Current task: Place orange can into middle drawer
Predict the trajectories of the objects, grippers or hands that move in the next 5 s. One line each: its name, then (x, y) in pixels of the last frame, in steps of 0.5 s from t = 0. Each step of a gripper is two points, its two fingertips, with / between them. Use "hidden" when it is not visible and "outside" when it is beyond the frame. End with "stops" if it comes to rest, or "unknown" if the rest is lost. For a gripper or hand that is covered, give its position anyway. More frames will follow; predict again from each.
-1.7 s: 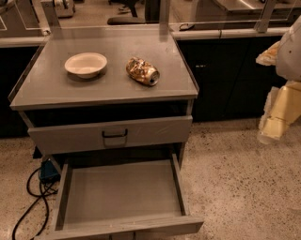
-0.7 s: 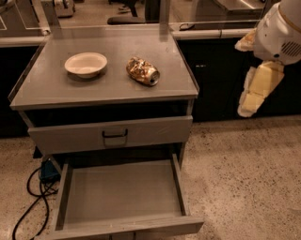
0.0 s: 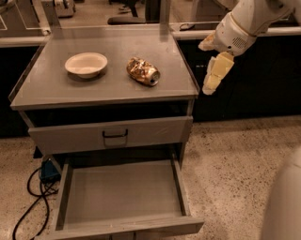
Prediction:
robot gripper: (199, 46)/(207, 92) (195, 52)/(198, 93) (191, 53)/(197, 96) (192, 53)/(197, 96) (189, 49)/(196, 92) (181, 46)/(188, 89) (162, 53)/(173, 93) (159, 51)/(170, 92) (151, 45)/(163, 87) (145, 45)/(157, 87) (144, 49)/(154, 89)

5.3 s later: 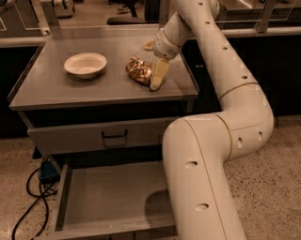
crumpled orange can: (142, 71) (141, 70) (138, 67) (137, 66) (138, 60) (139, 48) (136, 47) (137, 38) (143, 26) (149, 23) (154, 38)
robot gripper: (143, 47)/(154, 89) (143, 50)/(152, 87) (142, 58)/(147, 82) (142, 57)/(146, 80) (145, 51)/(150, 72) (148, 39)/(153, 62) (145, 37)/(151, 60) (146, 27)/(153, 53) (154, 16)/(160, 44) (161, 12)/(166, 44) (167, 24)/(172, 60)

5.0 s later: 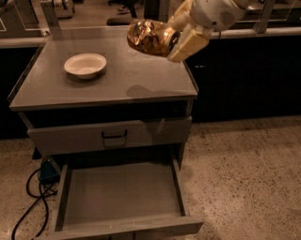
crumpled orange can: (154, 38) (158, 73) (161, 85) (156, 106) (147, 127) (147, 132) (144, 139) (145, 141) (143, 155) (138, 172) (139, 174)
robot gripper: (167, 24)/(172, 60) (171, 59)/(178, 93) (174, 72)/(181, 105) (168, 93)/(175, 127) (159, 115)/(166, 148) (159, 121)/(164, 151) (154, 128)/(159, 156) (154, 131)/(159, 157) (151, 145)/(156, 171) (146, 163)/(150, 186) (147, 165)/(150, 187)

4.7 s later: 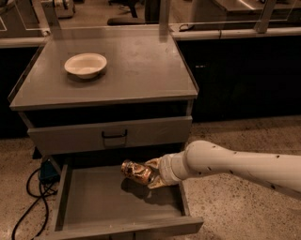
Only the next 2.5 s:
crumpled orange can: (138, 173) (140, 174) (140, 177) (139, 179) stops
robot gripper: (146, 164)/(150, 187) (147, 166)/(150, 188) (147, 169)/(150, 190) (146, 172)/(149, 192) stops

